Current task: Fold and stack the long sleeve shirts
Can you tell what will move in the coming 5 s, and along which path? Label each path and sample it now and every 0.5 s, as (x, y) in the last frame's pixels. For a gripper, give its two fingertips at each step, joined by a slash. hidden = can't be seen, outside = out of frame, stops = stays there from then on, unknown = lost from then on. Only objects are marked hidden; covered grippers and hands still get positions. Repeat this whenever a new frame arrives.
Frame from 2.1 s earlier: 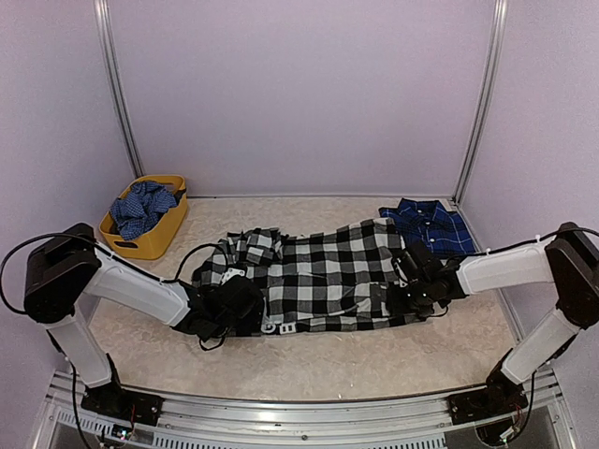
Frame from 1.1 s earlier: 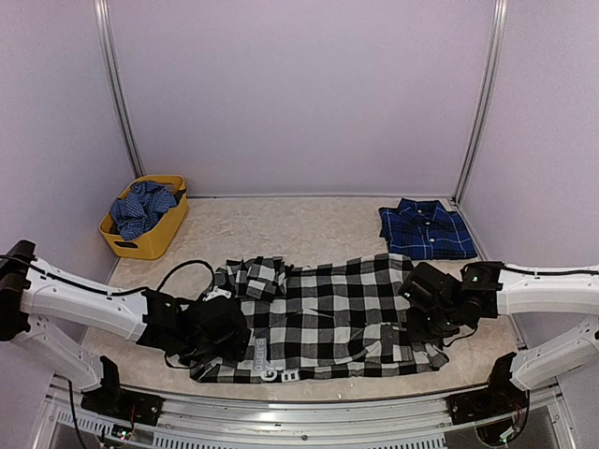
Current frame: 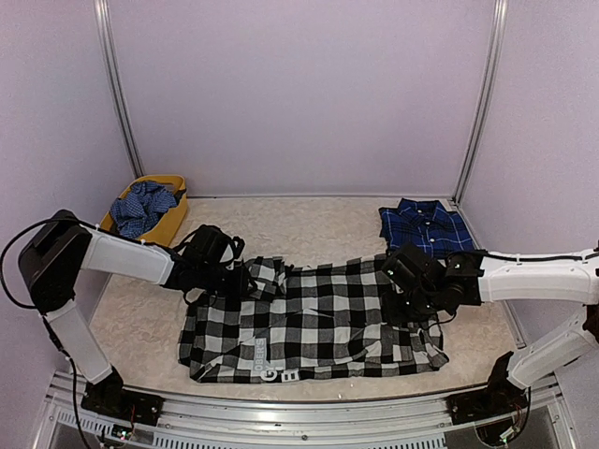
black and white checked shirt: (314, 323) (314, 323) (313, 321) (311, 318) (309, 317) (308, 317) (307, 316) (307, 316) (306, 316) (303, 319) (298, 323)
robot's left gripper: (244, 288)/(256, 287) (253, 285)/(256, 285) (241, 244)/(242, 243) (205, 240)/(205, 240) (184, 242)/(185, 242) (182, 239)/(182, 238) (174, 233)/(175, 233) (175, 235)/(175, 235) (173, 233)/(173, 233) (167, 229)/(167, 229) (147, 236)/(147, 236)
robot's right gripper: (383, 311)/(400, 308) (385, 317)/(403, 313) (389, 280)/(412, 275) (385, 248)/(414, 237) (383, 260)/(403, 245) (380, 272)/(395, 255) (382, 271)/(396, 254) (383, 268)/(395, 253) (389, 269)/(391, 267) (394, 277)/(394, 277) (400, 299)/(400, 299)

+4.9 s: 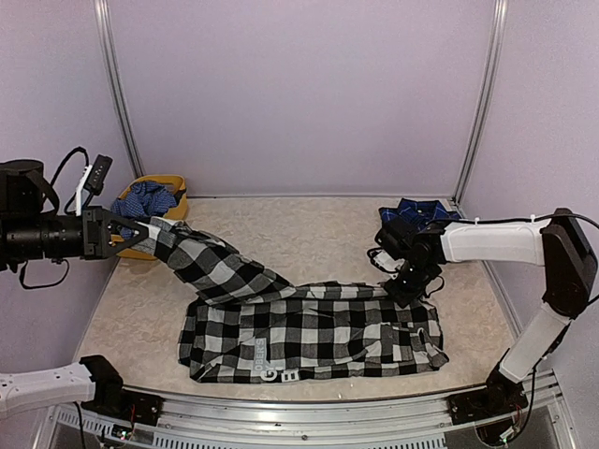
black and white checked shirt: (299, 322) (298, 325) (298, 326) (300, 326) (303, 326) (305, 326) (307, 325) (303, 325) (308, 332) stops
robot's left gripper: (148, 232)/(148, 232) (148, 250)/(148, 250) (153, 248)/(154, 248) (162, 252)/(162, 253) (179, 243)/(179, 243) (206, 241)/(206, 241) (227, 238)/(228, 238) (182, 239)/(182, 239) (194, 276)/(194, 276) (245, 270)/(246, 270) (279, 281)/(281, 280)
robot's right gripper: (400, 297)/(400, 297) (399, 308)/(399, 308) (402, 314)/(405, 312) (394, 315)/(410, 304) (397, 298)/(409, 293) (401, 310)/(417, 303) (398, 289)/(417, 281) (398, 289)/(417, 281) (398, 290)/(417, 282) (382, 288)/(401, 277) (344, 296)/(360, 275)

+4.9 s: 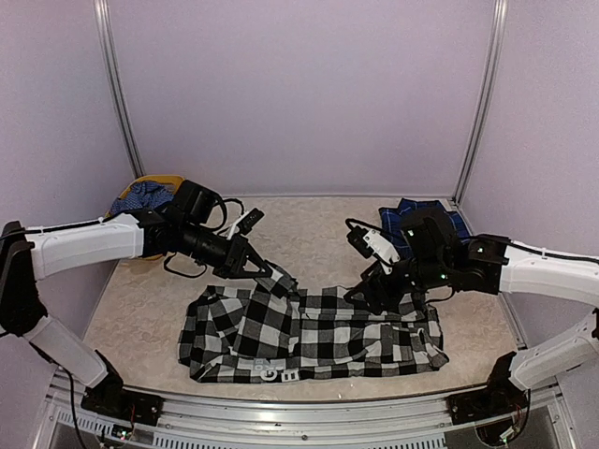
robot's left gripper: (270, 275)/(271, 274) (292, 294)/(299, 291) (270, 279)/(285, 274) (234, 274)/(250, 269) (230, 275)/(248, 270) (230, 277)/(248, 272) (227, 276)/(246, 271) (221, 275)/(242, 270) (219, 276)/(242, 271) (235, 292)/(259, 291) (245, 303)/(272, 305)
robot's right gripper: (346, 296)/(363, 277) (341, 296)/(358, 276) (322, 310)/(340, 288) (316, 273)/(338, 257) (325, 277)/(343, 272) (321, 278)/(332, 277) (329, 278)/(329, 278) (358, 244)/(358, 244) (385, 273)/(385, 273) (398, 299)/(399, 299) (397, 309)/(408, 309)

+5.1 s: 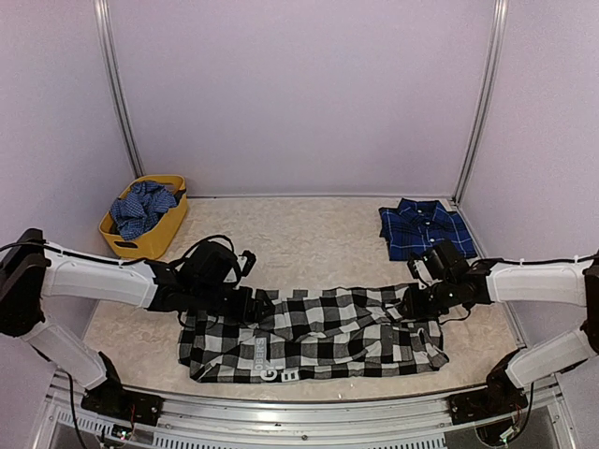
black and white checked shirt: (313, 335) (313, 335) (313, 335) (313, 335) (313, 335) (312, 328) (315, 316) (315, 307) (304, 313) (295, 319) (293, 317)
robot's left gripper: (246, 306)/(274, 310) (255, 313)/(286, 323) (251, 318)/(284, 332) (251, 313)/(286, 325) (226, 333)/(260, 336) (217, 328)/(249, 324) (232, 282)/(262, 278) (249, 241)/(277, 238) (224, 249)/(253, 244) (226, 255)/(255, 250) (254, 250)/(281, 245)
robot's right gripper: (399, 309)/(410, 309) (388, 295)/(400, 293) (384, 317)/(395, 314) (387, 312)/(399, 309) (387, 311)/(399, 308) (384, 306)/(397, 302) (383, 303)/(396, 299) (385, 326)/(398, 322) (356, 361)/(369, 354) (324, 361)/(340, 350) (328, 353)/(345, 342)

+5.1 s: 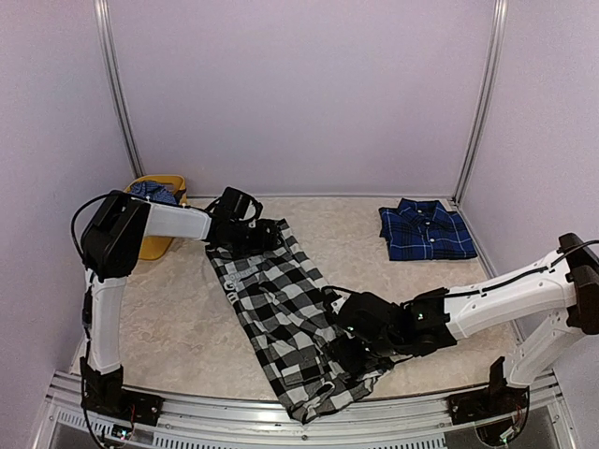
black and white checked shirt: (293, 317) (309, 314) (313, 314) (313, 314) (313, 314) (313, 314) (311, 298) (309, 279) (306, 277) (306, 277) (301, 281)
robot's left gripper: (257, 250)/(284, 244) (301, 239)/(325, 235) (299, 232)/(323, 229) (269, 220)/(295, 219) (261, 293)/(289, 298) (274, 296)/(302, 299) (275, 276)/(302, 276) (271, 257)/(298, 255) (235, 237)/(264, 236) (221, 285)/(246, 290) (229, 292)/(255, 306)
robot's right gripper: (329, 353)/(346, 342) (339, 350)/(357, 340) (343, 353)/(361, 343) (328, 363)/(346, 348) (338, 341)/(357, 329) (340, 340)/(359, 329) (332, 317)/(350, 310) (337, 295)/(354, 288) (341, 302)/(361, 286) (335, 353)/(350, 332) (330, 361)/(336, 351)

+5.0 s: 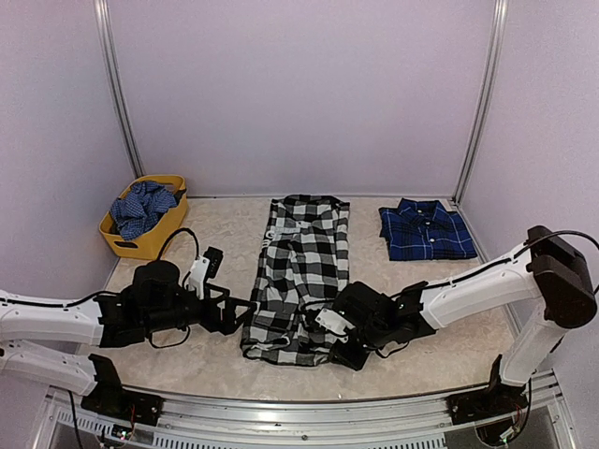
black and white checked shirt: (300, 282) (307, 296) (314, 305) (316, 308) (317, 307) (317, 296) (317, 287) stops
robot's left gripper: (229, 292)/(255, 306) (249, 334)/(273, 365) (268, 367)/(283, 401) (280, 385)/(281, 387) (290, 397)/(290, 397) (284, 342)/(284, 342) (281, 294)/(281, 294) (267, 293)/(274, 294) (247, 271)/(263, 272) (275, 302)/(291, 310) (271, 318)/(288, 324)
robot's right gripper: (330, 361)/(336, 351) (345, 373)/(345, 372) (360, 372)/(360, 372) (365, 369)/(366, 369) (369, 387)/(369, 387) (362, 329)/(362, 329) (356, 287)/(358, 286) (349, 270)/(363, 264) (357, 280)/(373, 271) (341, 318)/(355, 305) (343, 308)/(359, 299)

